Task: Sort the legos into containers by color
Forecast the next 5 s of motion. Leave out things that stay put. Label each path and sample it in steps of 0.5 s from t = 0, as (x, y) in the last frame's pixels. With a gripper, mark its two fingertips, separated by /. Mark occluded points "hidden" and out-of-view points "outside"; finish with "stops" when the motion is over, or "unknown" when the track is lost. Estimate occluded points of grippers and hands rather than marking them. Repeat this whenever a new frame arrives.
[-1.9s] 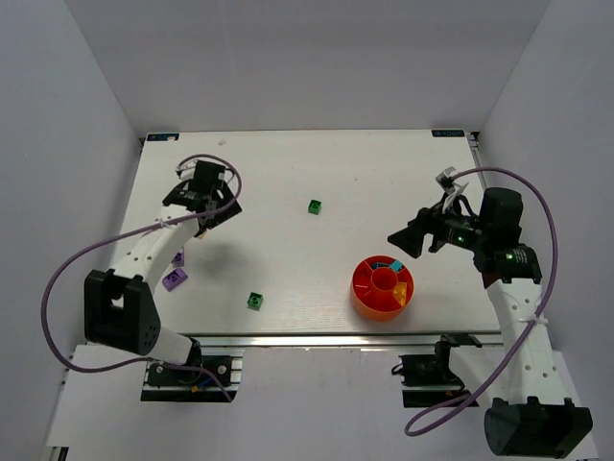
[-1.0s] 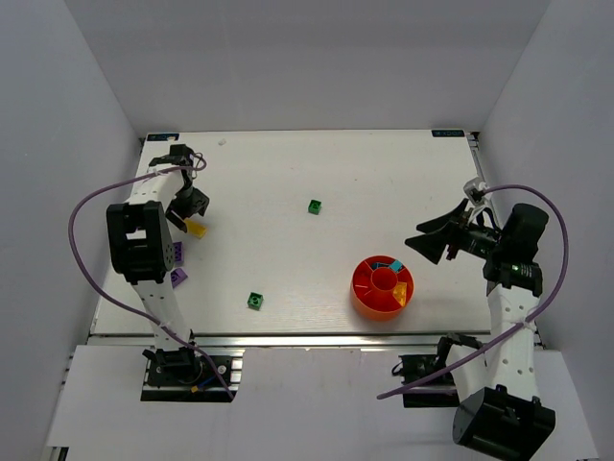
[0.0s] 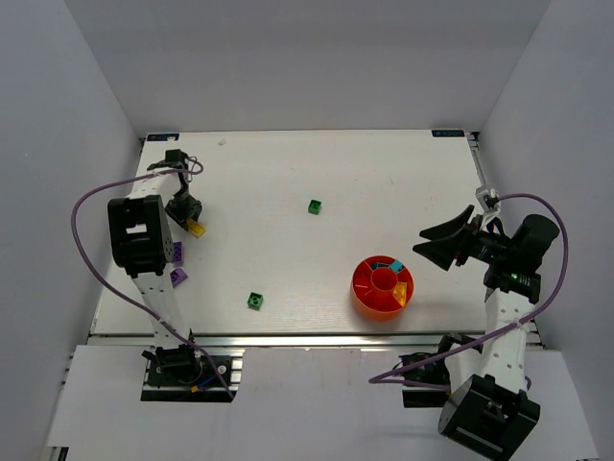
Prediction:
long yellow lego brick: (195, 229) (290, 179) (356, 240) (405, 268) (422, 273) (422, 274) (414, 276) (410, 281) stops
robot's left gripper: (187, 229)/(195, 222) (279, 180)/(286, 178) (359, 235)/(361, 243) (410, 263)/(411, 273) (426, 269)/(426, 279) (425, 270)/(426, 280) (416, 273)/(418, 283) (417, 267)/(420, 282) (411, 220)/(411, 220) (274, 232)/(297, 235) (238, 284)/(268, 282)
robot's right gripper: (414, 244)/(420, 231) (414, 246)/(420, 233) (427, 214)/(440, 204) (435, 205)/(435, 205) (436, 204)/(436, 204) (434, 208)/(434, 208) (434, 211)/(434, 210) (433, 213)/(434, 211) (428, 223)/(436, 208) (416, 216)/(427, 205) (368, 217)/(385, 202)

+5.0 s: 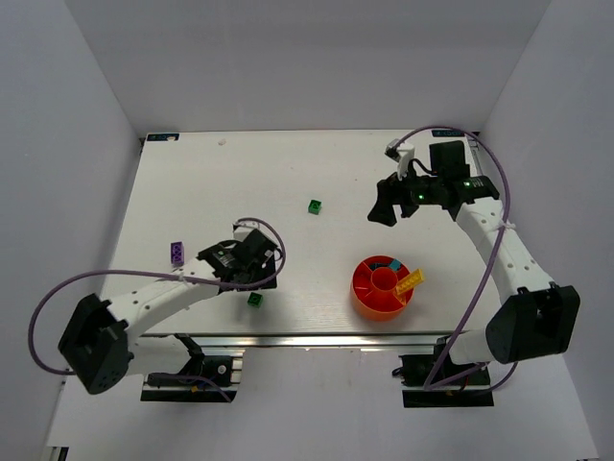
green lego brick: (255, 301) (255, 301) (293, 293) (330, 285) (368, 278) hidden hidden hidden (383, 286) stops
robot's left gripper: (238, 284)/(268, 282) (246, 297)/(266, 297) (257, 294)/(268, 294) (337, 291)/(344, 297) (372, 271)/(377, 280) (389, 265)/(395, 273) (390, 264)/(397, 274) (384, 256)/(384, 256) (225, 235)/(259, 234) (189, 257)/(222, 250) (189, 257)/(222, 250)
robot's right gripper: (368, 217)/(385, 202) (363, 215)/(380, 202) (368, 218)/(382, 206) (392, 207)/(392, 207) (399, 206)/(399, 206) (404, 204)/(404, 204) (404, 204)/(404, 204) (393, 209)/(403, 201) (336, 208)/(351, 191) (314, 217)/(328, 199) (311, 214)/(319, 203)

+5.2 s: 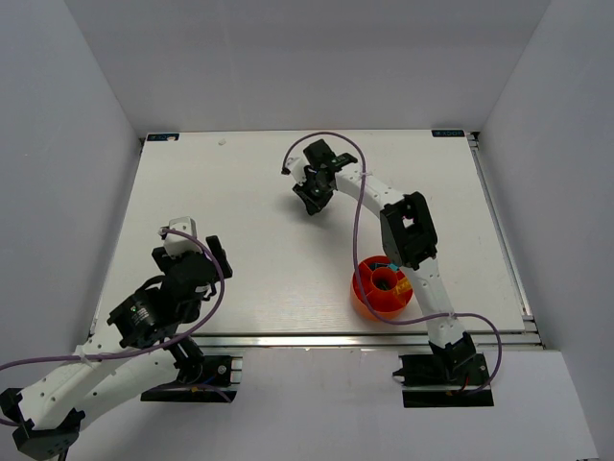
green lego brick: hidden (334, 193) (359, 239) (379, 277) hidden hidden (383, 286) stops
narrow purple lego brick: hidden hidden hidden hidden hidden hidden (178, 254) (183, 249) (194, 240) (253, 230) (336, 255)
robot's left gripper: (189, 257)/(222, 250) (195, 258)/(228, 253) (196, 258)/(229, 253) (197, 258)/(230, 253) (210, 261)/(242, 257) (209, 236)/(227, 231) (157, 236)/(185, 222) (167, 258)/(184, 251) (175, 256)/(186, 252) (242, 211)/(249, 211) (340, 257)/(343, 264)
robot's right gripper: (312, 211)/(315, 207) (333, 199)/(337, 188) (374, 264)/(379, 253) (383, 281)/(387, 271) (381, 287)/(389, 268) (383, 239)/(383, 239) (368, 237)/(385, 220) (371, 243)/(387, 224) (373, 242)/(389, 224) (391, 227)/(391, 227) (418, 198)/(418, 198)

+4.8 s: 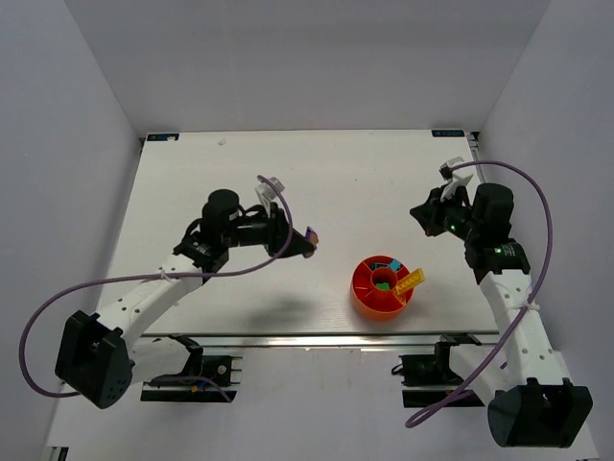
narrow purple lego brick: (311, 241) (374, 278) (391, 298) (392, 296) (392, 293) (392, 295) hidden (373, 300) stops
robot's left gripper: (310, 243)/(314, 247) (371, 280)/(374, 289) (390, 298)/(390, 309) (389, 289)/(390, 301) (388, 286)/(390, 299) (385, 284)/(388, 299) (379, 282)/(383, 303) (359, 243)/(359, 243) (211, 275)/(235, 262) (215, 254)/(239, 238) (184, 269)/(196, 244)
robot's right gripper: (411, 209)/(411, 209) (434, 189)/(434, 189) (439, 193)/(439, 193) (438, 195)/(438, 195) (435, 196)/(435, 196) (433, 196)/(433, 196) (432, 197)/(432, 197) (405, 220)/(411, 213) (388, 221)/(394, 214) (386, 231)/(392, 222) (385, 231)/(392, 223)

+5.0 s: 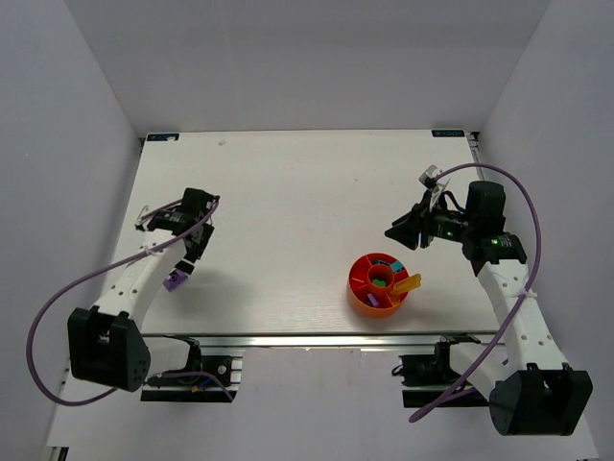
wide purple lego brick: (175, 279) (175, 279) (175, 279) (175, 279) (175, 277) (178, 270) (185, 257) (191, 249) stops
robot's left gripper: (188, 265)/(200, 240) (167, 291)/(175, 266) (167, 287)/(171, 263) (166, 284)/(167, 265) (168, 281)/(169, 262) (173, 275)/(175, 253) (181, 256)/(192, 234) (184, 239)/(199, 225) (184, 242)/(206, 238) (182, 238)/(205, 245) (187, 242)/(204, 251)

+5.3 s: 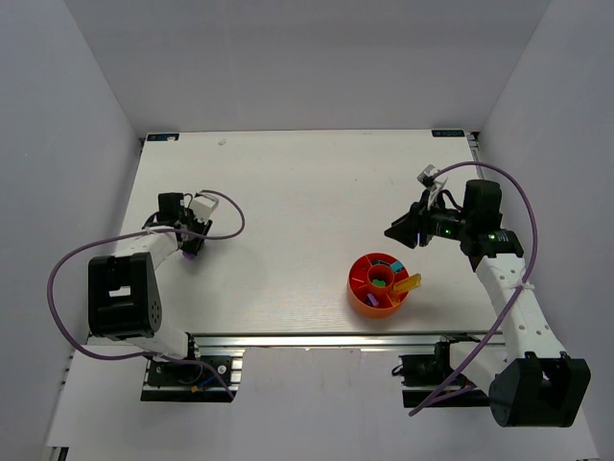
wide purple lego brick: (192, 249) (249, 209) (345, 261) (376, 280) (379, 283) (374, 278) (371, 282) (368, 285) hidden (363, 295) (363, 295)
robot's left gripper: (191, 242)/(200, 247) (247, 204)/(255, 209) (346, 255)/(350, 264) (378, 274)/(383, 284) (377, 275)/(386, 284) (370, 275)/(379, 282) (366, 280)/(375, 287) (362, 279)/(377, 291) (368, 271)/(384, 284) (281, 241)/(312, 255) (267, 258)/(298, 273)
robot's right gripper: (385, 231)/(391, 224) (393, 224)/(393, 224) (415, 216)/(415, 216) (423, 215)/(423, 215) (425, 215)/(425, 215) (425, 216)/(425, 216) (424, 217)/(424, 217) (424, 217)/(424, 217) (417, 223)/(424, 219) (420, 224)/(443, 216) (430, 217)/(457, 214)

